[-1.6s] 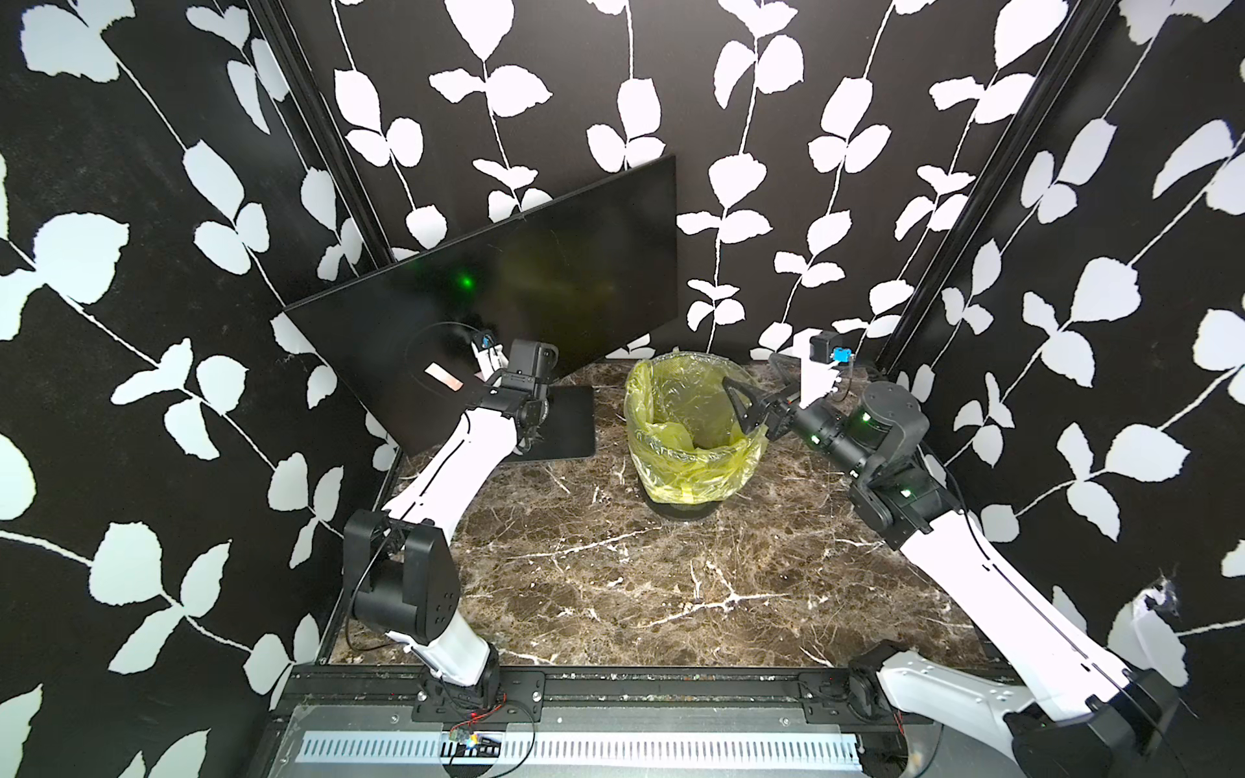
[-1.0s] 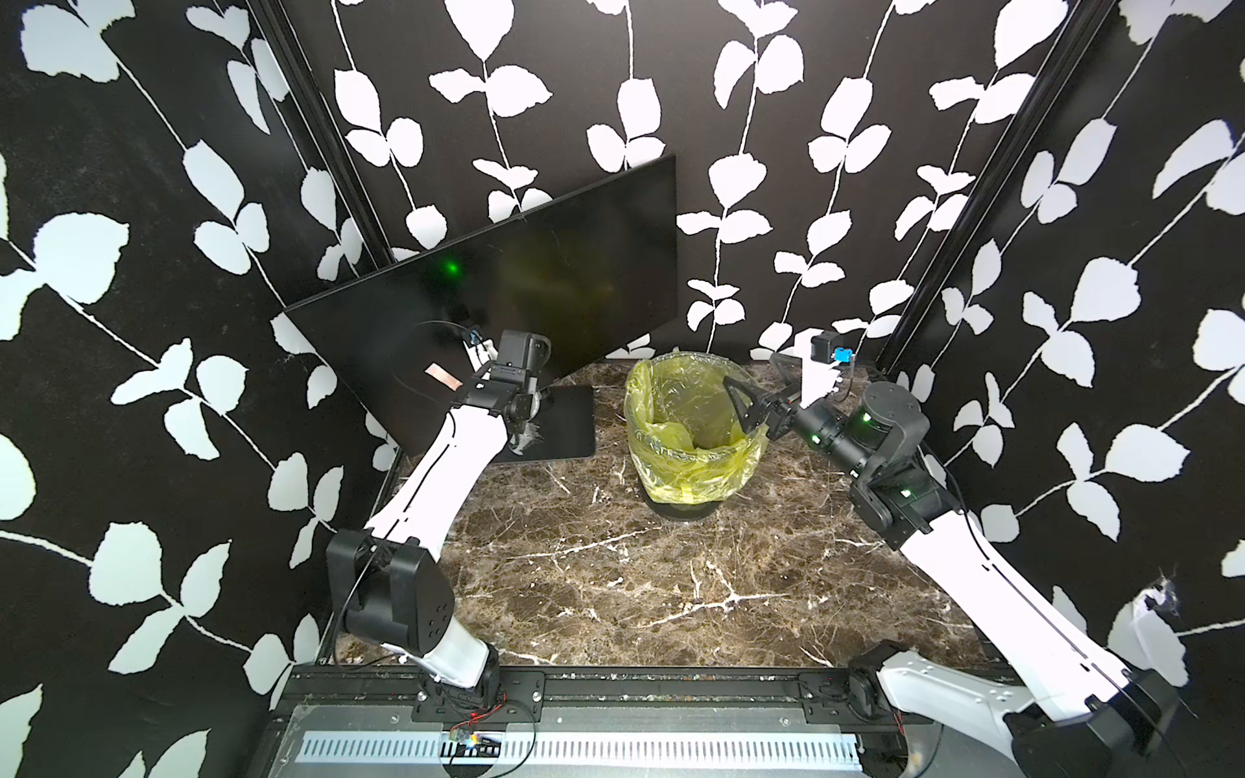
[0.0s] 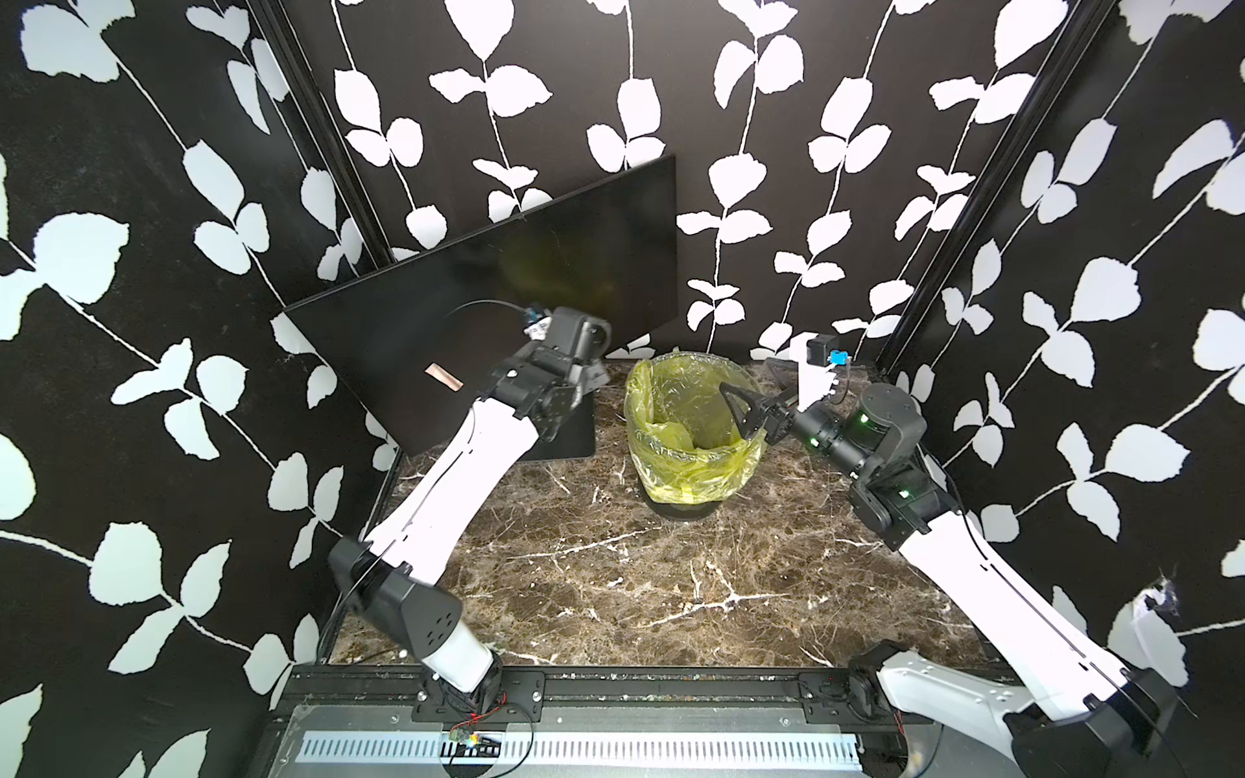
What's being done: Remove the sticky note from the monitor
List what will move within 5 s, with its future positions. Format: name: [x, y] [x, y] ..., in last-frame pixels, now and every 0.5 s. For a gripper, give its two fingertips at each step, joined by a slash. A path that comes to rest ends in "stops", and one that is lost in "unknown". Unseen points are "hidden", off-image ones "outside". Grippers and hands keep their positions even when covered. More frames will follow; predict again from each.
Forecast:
robot's left gripper: [573, 369]/[573, 369] [664, 378]/[664, 378] [663, 379]/[685, 371] [605, 373]/[640, 360] [474, 412]/[516, 386] [454, 415]/[493, 392] [442, 401]/[474, 382] [435, 394]/[464, 378] [428, 393]/[454, 378] [443, 384]/[445, 383] [448, 386]/[448, 385]

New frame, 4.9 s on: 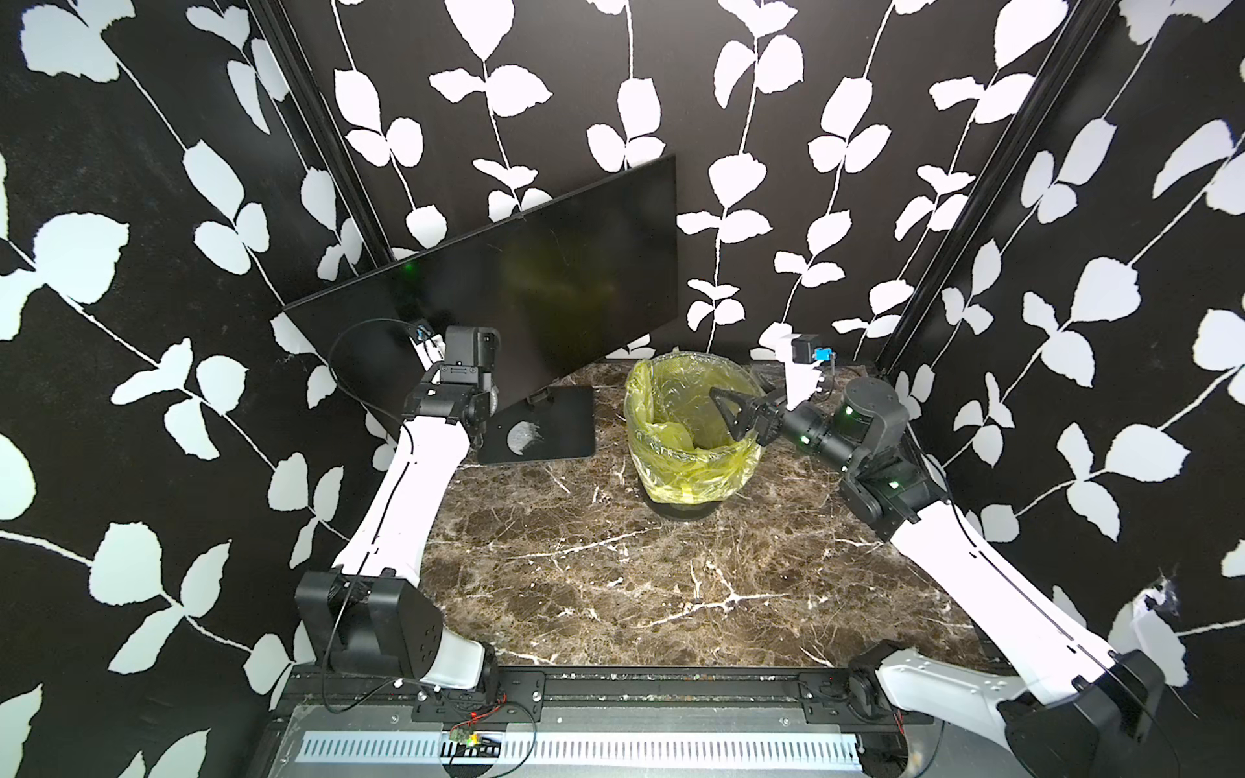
robot's left gripper: [447, 384]/[447, 384] [452, 392]/[452, 392] [440, 405]/[465, 391] [429, 398]/[456, 382] [440, 390]/[452, 383] [448, 385]/[448, 385] [429, 415]/[454, 401] [417, 405]/[447, 388] [422, 395]/[447, 381] [432, 384]/[444, 378] [442, 377]/[442, 377]

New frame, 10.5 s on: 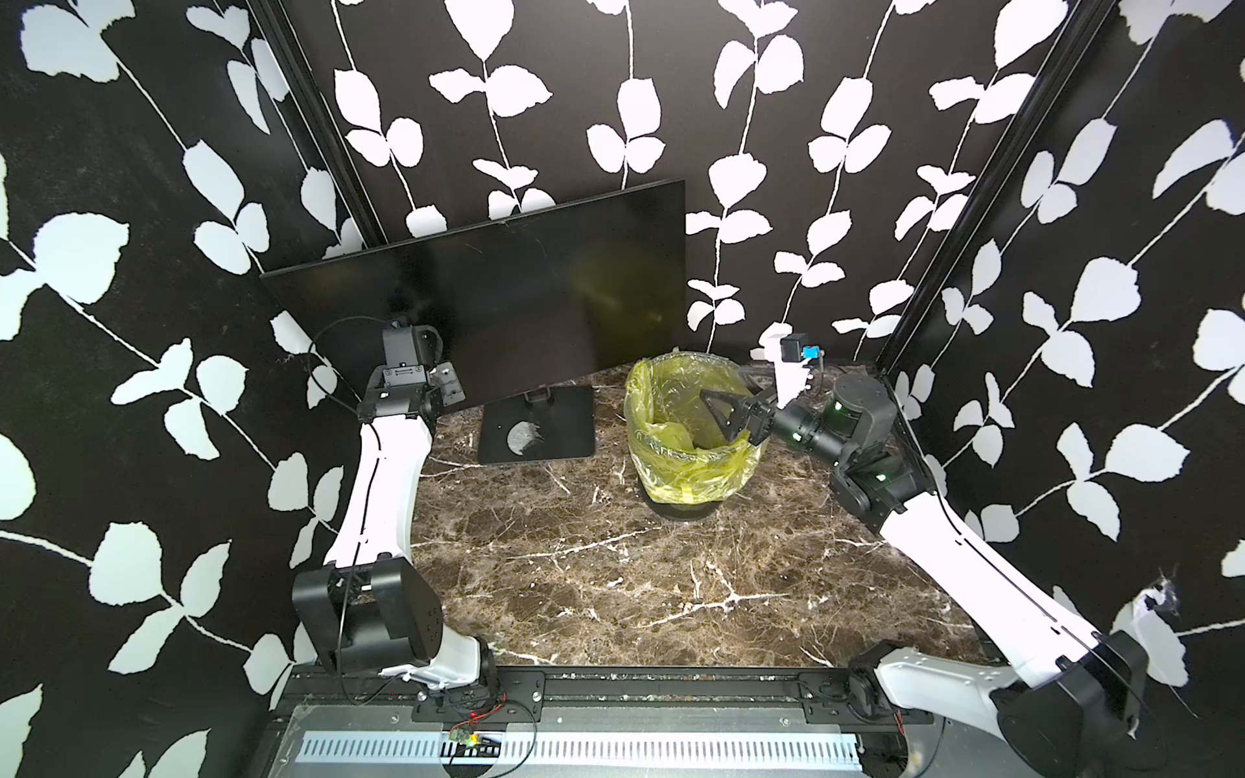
robot's left gripper: [418, 388]/[446, 378] [403, 386]/[434, 378] [389, 375]/[417, 369] [407, 381]/[438, 373] [403, 380]/[438, 374] [384, 378]/[417, 373] [374, 382]/[406, 376] [367, 387]/[398, 369] [389, 369]/[416, 357] [400, 373]/[424, 364] [409, 361]/[431, 355]

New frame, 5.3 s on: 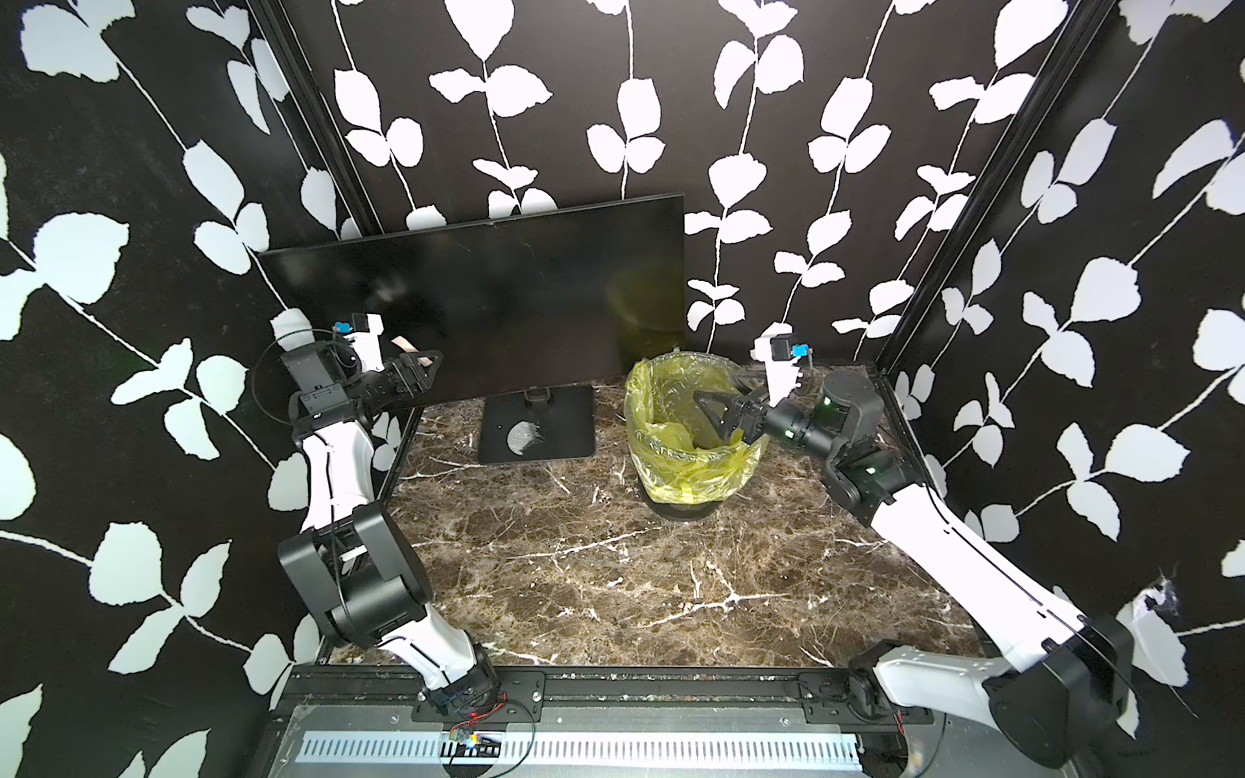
pink sticky note: [410, 350] [410, 350] [408, 350] [407, 347] [405, 347] [474, 370] [590, 407] [706, 443] hidden hidden hidden
robot's left gripper: [419, 361]/[440, 356] [419, 362]/[439, 355] [406, 360]/[418, 355] [409, 353]/[414, 351] [414, 353]/[414, 353] [446, 358]/[446, 358] [632, 375]/[632, 375] [660, 374]/[688, 380] [517, 355]/[563, 358] [468, 476]/[516, 469] [469, 473]/[515, 467]
robot's right gripper: [694, 395]/[726, 379] [695, 394]/[726, 378] [695, 394]/[726, 378] [694, 392]/[726, 376] [694, 392]/[726, 376] [694, 393]/[724, 377] [694, 393]/[725, 376] [707, 395]/[741, 377] [764, 392]/[806, 385] [825, 458]/[874, 469] [824, 471]/[872, 478]

